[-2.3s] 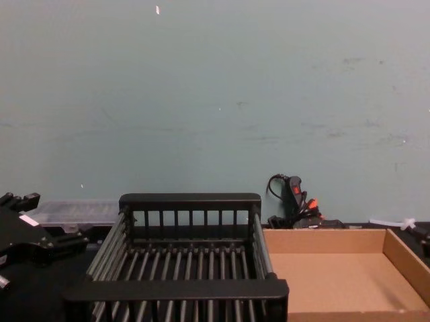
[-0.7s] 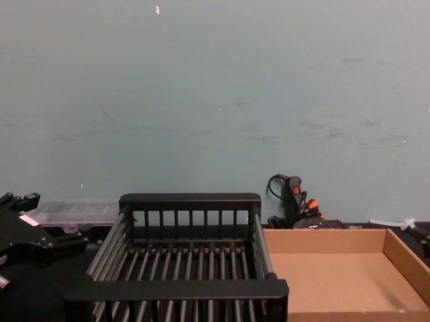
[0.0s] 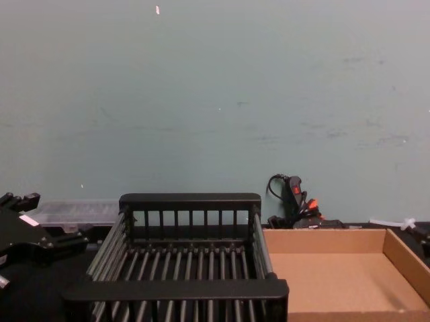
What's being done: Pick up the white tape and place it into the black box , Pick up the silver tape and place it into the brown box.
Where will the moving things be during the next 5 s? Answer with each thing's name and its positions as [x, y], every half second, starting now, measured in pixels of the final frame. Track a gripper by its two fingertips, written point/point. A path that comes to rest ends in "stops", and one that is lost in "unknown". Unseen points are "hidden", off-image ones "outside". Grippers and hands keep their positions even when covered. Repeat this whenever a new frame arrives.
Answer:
robot's right gripper: [417, 225]/outside [419, 224]/outside [423, 227]/outside [419, 243]/outside [411, 288]/outside outside outside outside outside outside outside

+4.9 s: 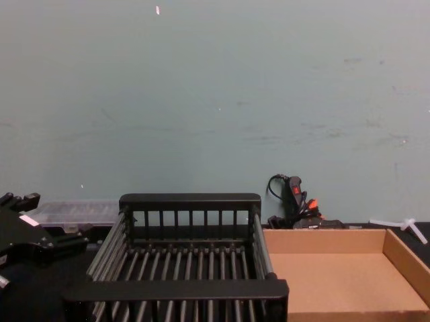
silver tape roll: hidden hidden hidden hidden [400, 234] [374, 237] [347, 239] [336, 250] [340, 266] [342, 272] [342, 272]
robot's right gripper: outside outside outside [421, 263]/outside [410, 211]/[419, 208] [383, 202]/[391, 199] [353, 217]/[361, 214] [344, 233]/[352, 231] [342, 232]/[354, 228] [331, 236]/[363, 225] [326, 238]/[369, 223]

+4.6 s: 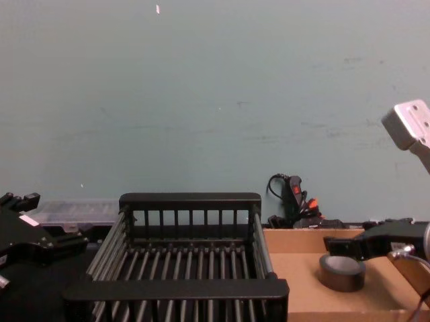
robot's right gripper: [329, 236]/[365, 224] [326, 238]/[369, 223] [330, 229]/[374, 215] [344, 230]/[389, 215] [346, 271]/[393, 252] outside/[375, 306] outside outside outside outside outside

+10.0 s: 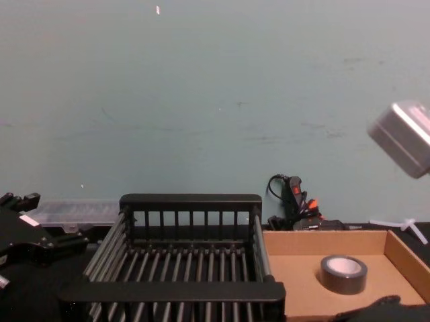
white tape roll: hidden hidden [280, 256] [266, 228] [240, 207] [212, 211] [196, 229] [204, 244] [212, 256] stops
robot's right gripper: outside outside/[307, 318] [305, 243]/[310, 240] [287, 194]/[292, 191] [260, 175]/[265, 173] [231, 184]/[236, 181] [214, 201]/[218, 197] [213, 200]/[220, 195] [202, 207]/[227, 188] [196, 205]/[236, 176] [245, 177]/[288, 150]

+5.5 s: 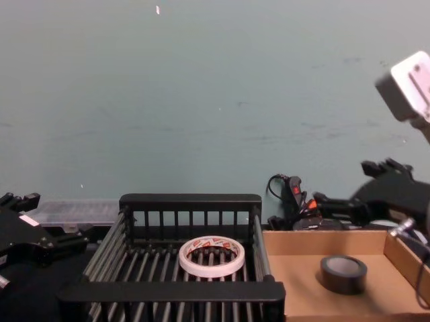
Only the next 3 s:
robot's right gripper: [319, 192]/[364, 165] [342, 225]/[388, 199] [345, 230]/[390, 204] stops

